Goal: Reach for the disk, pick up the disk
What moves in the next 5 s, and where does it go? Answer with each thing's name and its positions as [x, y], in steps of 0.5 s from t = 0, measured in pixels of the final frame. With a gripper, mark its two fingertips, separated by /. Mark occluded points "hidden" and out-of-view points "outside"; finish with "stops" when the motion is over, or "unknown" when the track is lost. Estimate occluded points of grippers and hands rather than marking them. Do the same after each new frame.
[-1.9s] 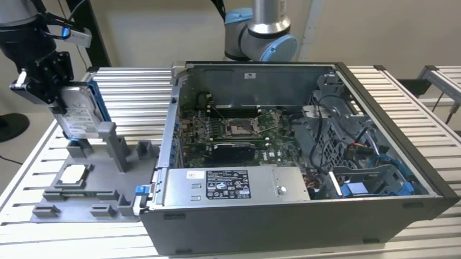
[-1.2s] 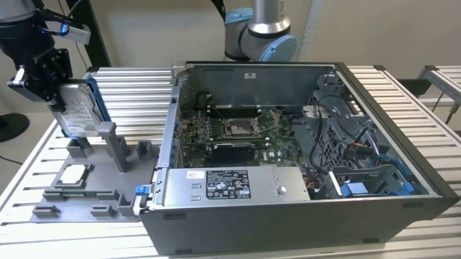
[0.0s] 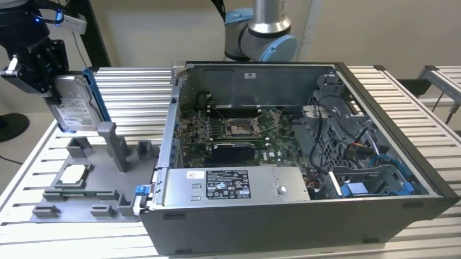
hard disk in blue caddy: [74, 102] [72, 99] [71, 96] [69, 93] [67, 89] [65, 86] [63, 82] [61, 78] [59, 74] [56, 69] [54, 65]
gripper: [61, 99]/[61, 99] [59, 96]/[59, 96] [57, 93]/[57, 93] [55, 89]/[55, 89] [53, 85]/[53, 85] [50, 81]/[50, 81] [48, 77]/[48, 77] [46, 74]/[46, 74] [44, 69]/[44, 69] [41, 65]/[41, 65] [39, 61]/[39, 61]

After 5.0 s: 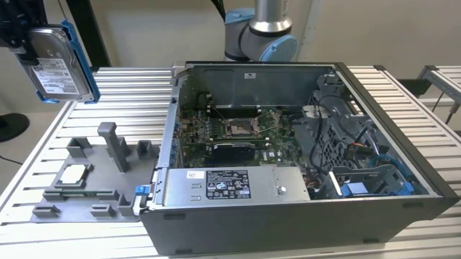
hard disk in blue caddy: [54, 65] [52, 61] [50, 58] [48, 54] [46, 50] [44, 47] [44, 46] [42, 43] [40, 39] [37, 32] [36, 31]
gripper: [39, 61]/[39, 61] [37, 57]/[37, 57] [35, 54]/[35, 54] [33, 50]/[33, 50] [30, 46]/[30, 46] [29, 43]/[29, 43] [27, 41]/[27, 41] [25, 37]/[25, 37] [23, 32]/[23, 32] [20, 27]/[20, 27] [19, 25]/[19, 25]

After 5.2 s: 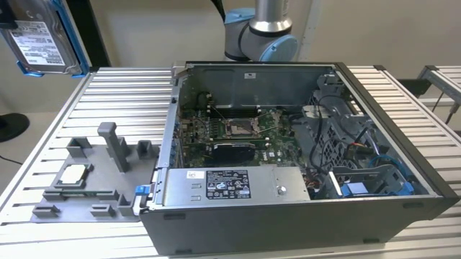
hard disk in blue caddy: [36, 31] [37, 31] [40, 31] [45, 31] [52, 31] [59, 31] [66, 31] [74, 31] [81, 31] [89, 31] [96, 31]
gripper: [19, 25]/[19, 25] [19, 25]/[19, 25] [23, 25]/[23, 25] [30, 25]/[30, 25] [38, 25]/[38, 25] [47, 25]/[47, 25] [55, 25]/[55, 25] [63, 25]/[63, 25] [72, 25]/[72, 25] [80, 25]/[80, 25] [88, 25]/[88, 25]

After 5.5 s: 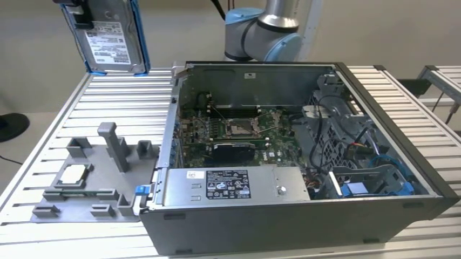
hard disk in blue caddy: [104, 31] [112, 31] [119, 31] [127, 31] [135, 31] [142, 31] [149, 31] [156, 31] [164, 31] [171, 31] [179, 31]
gripper: [96, 25]/[96, 25] [104, 25]/[104, 25] [112, 25]/[112, 25] [120, 25]/[120, 25] [128, 24]/[128, 24] [135, 24]/[135, 24] [143, 24]/[143, 24] [151, 24]/[151, 24] [158, 24]/[158, 24] [166, 24]/[166, 24] [173, 24]/[173, 24]

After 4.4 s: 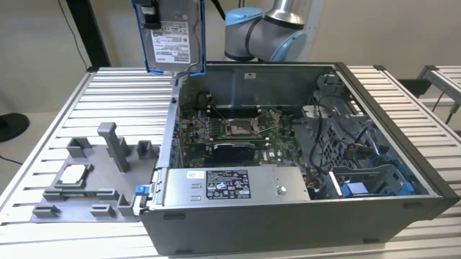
hard disk in blue caddy: [170, 31] [177, 31] [185, 31] [192, 31] [200, 31] [207, 31] [214, 31] [222, 31] [229, 31] [237, 31] [244, 31]
gripper: [164, 24]/[164, 24] [172, 24]/[172, 24] [179, 24]/[179, 24] [186, 24]/[186, 24] [193, 24]/[193, 24] [199, 24]/[199, 24] [207, 24]/[207, 24] [214, 24]/[214, 24] [223, 24]/[223, 24] [230, 24]/[230, 24] [238, 24]/[238, 24]

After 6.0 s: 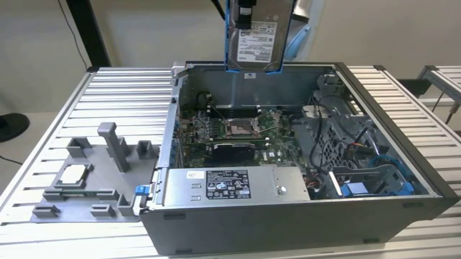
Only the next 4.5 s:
hard disk in blue caddy: [259, 31] [266, 31] [273, 31] [280, 31] [287, 31] [294, 31] [301, 31] [308, 31] [315, 31] [321, 31]
gripper: [253, 24]/[253, 24] [260, 24]/[260, 24] [267, 24]/[267, 24] [274, 24]/[274, 24] [280, 24]/[280, 24] [287, 24]/[287, 24] [294, 24]/[294, 24] [300, 24]/[300, 24] [306, 24]/[306, 24] [312, 24]/[312, 24]

